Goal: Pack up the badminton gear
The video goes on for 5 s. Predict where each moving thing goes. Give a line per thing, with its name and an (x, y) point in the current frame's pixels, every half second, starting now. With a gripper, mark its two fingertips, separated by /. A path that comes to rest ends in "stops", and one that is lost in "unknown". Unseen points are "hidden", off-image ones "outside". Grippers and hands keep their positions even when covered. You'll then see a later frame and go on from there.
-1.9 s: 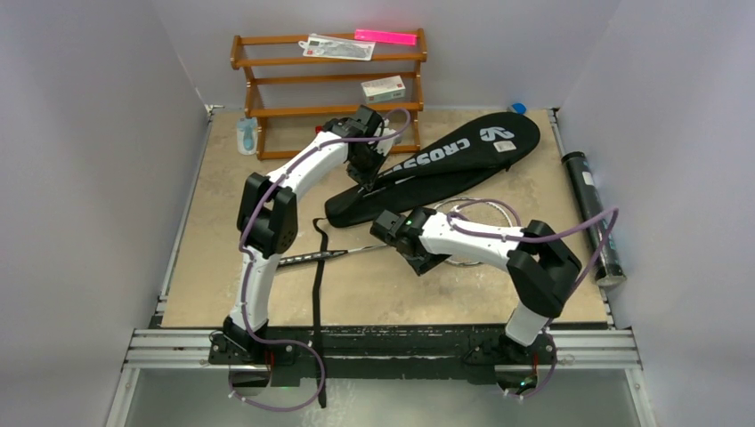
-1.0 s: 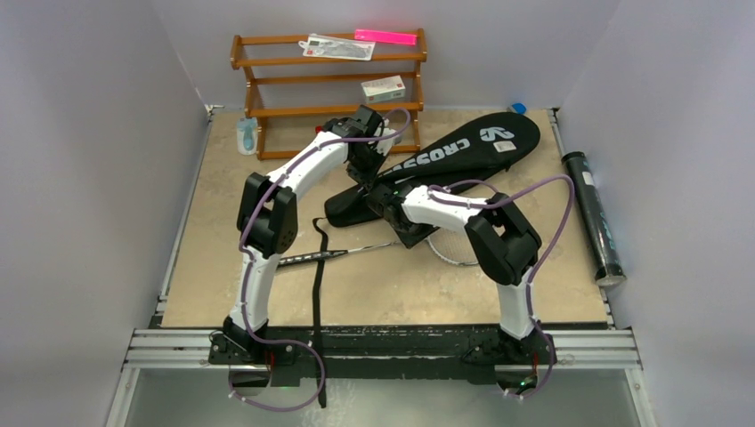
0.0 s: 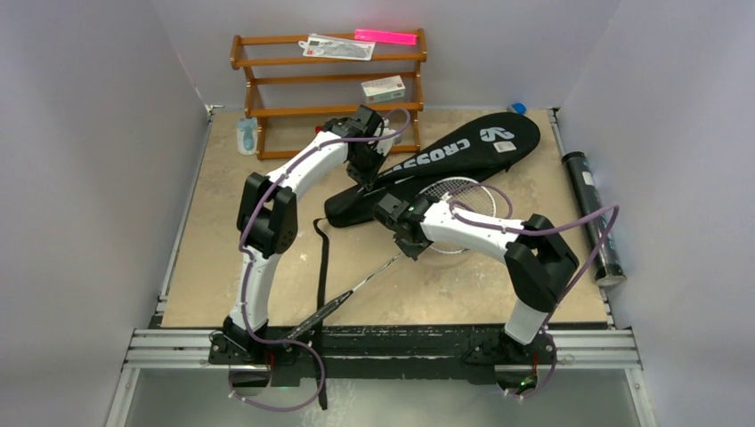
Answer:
badminton racket: (395, 255) (398, 237) (409, 214) (424, 180) (430, 179) stops
robot's right gripper: (410, 248)/(410, 248) (416, 224)/(416, 224) (420, 203)/(420, 203) (436, 173)/(436, 173) (438, 172)/(439, 173) (427, 164)/(440, 177) (384, 215)/(398, 225) (380, 233)/(393, 243) (378, 231)/(386, 237) stops

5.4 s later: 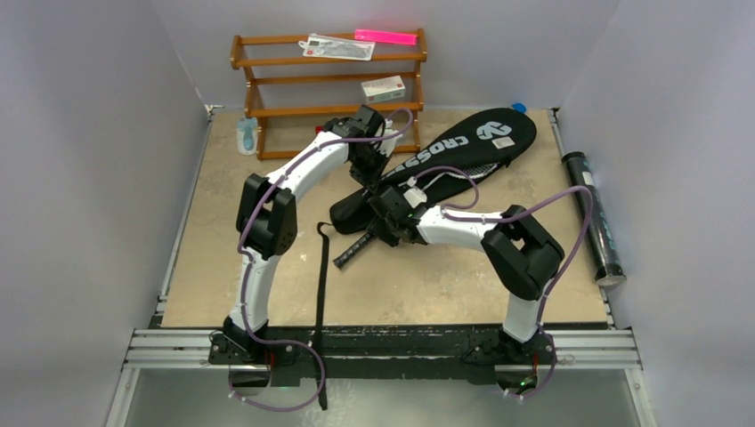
badminton racket: (432, 183) (438, 178) (439, 169) (439, 165) hidden hidden hidden hidden hidden hidden hidden
robot's left gripper: (374, 190)/(375, 191) (374, 191)/(375, 191) (376, 192)/(377, 193) (384, 195)/(385, 196) (386, 196)/(387, 197) (384, 197)/(385, 197) (384, 196)/(385, 197) (382, 196)/(383, 197) (370, 191)/(371, 192) (358, 184)/(369, 192) (370, 174)/(386, 189)
robot's right gripper: (371, 230)/(380, 236) (384, 223)/(389, 226) (387, 207)/(391, 210) (391, 195)/(395, 198) (384, 193)/(397, 199) (391, 196)/(408, 205) (416, 193)/(431, 202) (452, 197)/(466, 207) (470, 203)/(483, 214) (474, 201)/(487, 211) (471, 187)/(481, 196)

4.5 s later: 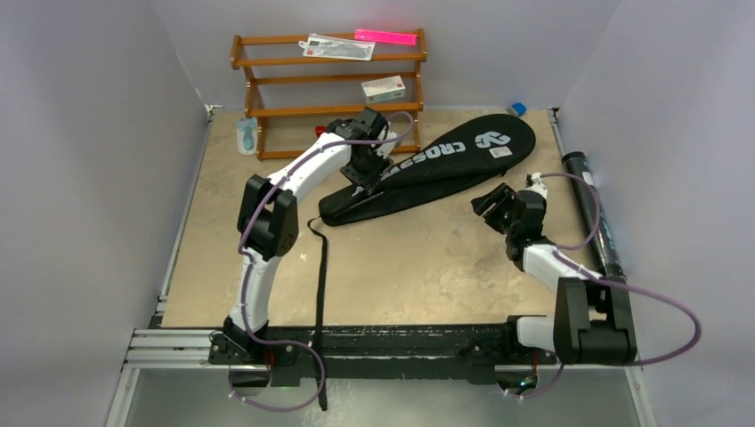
black racket bag: (441, 166) (441, 166) (434, 176) (425, 188) (418, 198) (415, 198) (411, 199) (406, 199) (400, 199) stops
robot's left gripper: (358, 184)/(371, 193) (370, 173)/(386, 188) (360, 153)/(386, 175) (362, 145)/(392, 168) (394, 176)/(410, 205) (405, 194)/(416, 219) (412, 206)/(421, 232) (404, 203)/(405, 205) (394, 198)/(395, 200) (392, 195)/(393, 196) (390, 193)/(391, 195)
robot's right gripper: (474, 200)/(487, 211) (471, 186)/(480, 195) (471, 180)/(471, 180) (453, 193)/(453, 193) (454, 194)/(454, 194) (454, 196)/(454, 196) (450, 194)/(450, 194) (445, 193)/(454, 197) (485, 180)/(501, 190) (475, 191)/(486, 198) (473, 191)/(490, 193)

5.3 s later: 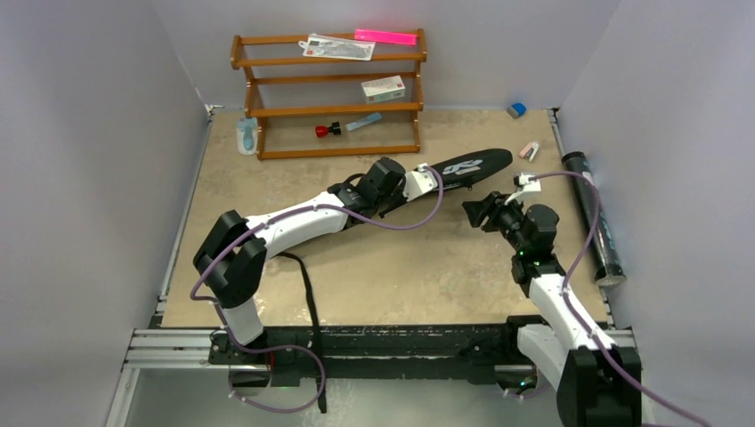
robot's left gripper: (389, 194)/(390, 196) (388, 194)/(389, 196) (388, 194)/(389, 196) (388, 194)/(389, 196) (388, 194)/(389, 196) (387, 194)/(388, 196) (382, 198)/(383, 200) (380, 197)/(381, 199) (384, 193)/(384, 194) (383, 185)/(391, 199) (382, 159)/(401, 183)
robot's right gripper: (465, 201)/(478, 201) (460, 200)/(471, 200) (462, 188)/(472, 188) (468, 185)/(474, 185) (466, 185)/(468, 186) (464, 184)/(464, 184) (445, 186)/(445, 186) (445, 186)/(445, 186) (458, 188)/(458, 188) stops

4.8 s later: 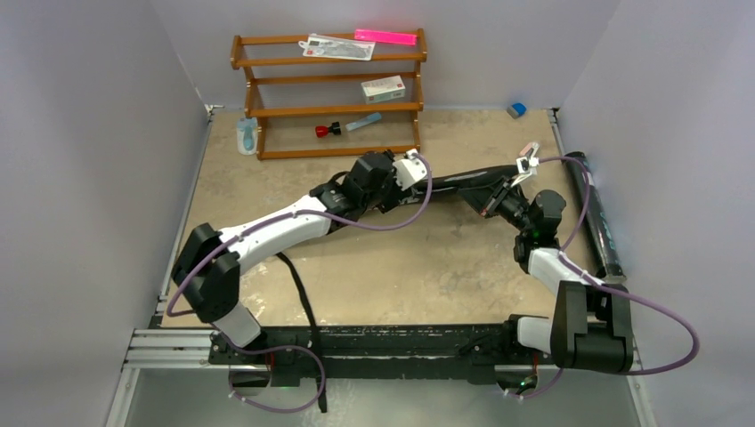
robot's left gripper: (383, 171)/(396, 191) (378, 158)/(401, 185) (395, 168)/(414, 198) (409, 188)/(414, 199) (410, 197)/(411, 199) (404, 200)/(405, 202) (410, 202)/(411, 204) stops
robot's right gripper: (458, 190)/(458, 190) (458, 190)/(458, 190) (459, 190)/(459, 190) (458, 191)/(458, 191) (445, 191)/(445, 191) (430, 191)/(431, 191) (433, 194)/(438, 194) (452, 180)/(470, 192) (471, 188)/(486, 205) (473, 180)/(482, 192) (473, 176)/(485, 191)

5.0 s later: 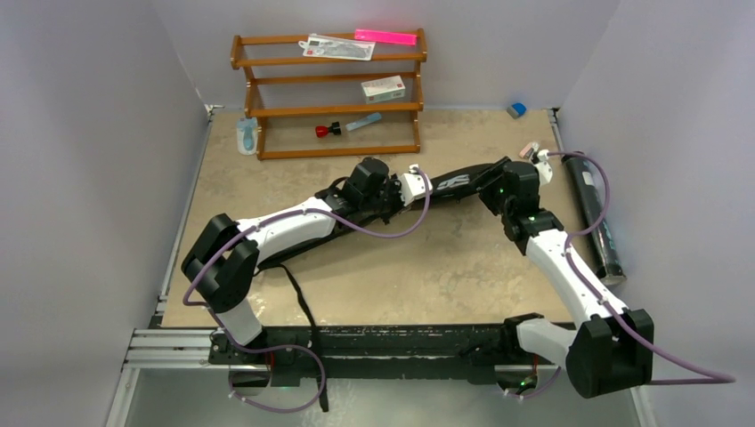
black racket bag: (385, 211) (387, 211) (394, 210) (398, 208) (405, 208) (403, 213) stops
robot's left gripper: (409, 205)/(409, 207) (411, 207)/(411, 209) (408, 191)/(412, 204) (398, 183)/(405, 196) (391, 170)/(405, 196) (412, 210)/(421, 219) (441, 241)/(443, 241) (452, 233)/(455, 234) (465, 226)/(468, 227) (446, 230)/(451, 231) (412, 246)/(417, 246)
robot's right gripper: (472, 176)/(485, 191) (482, 188)/(482, 188) (486, 198)/(486, 198) (490, 205)/(490, 205) (487, 209)/(487, 209) stops

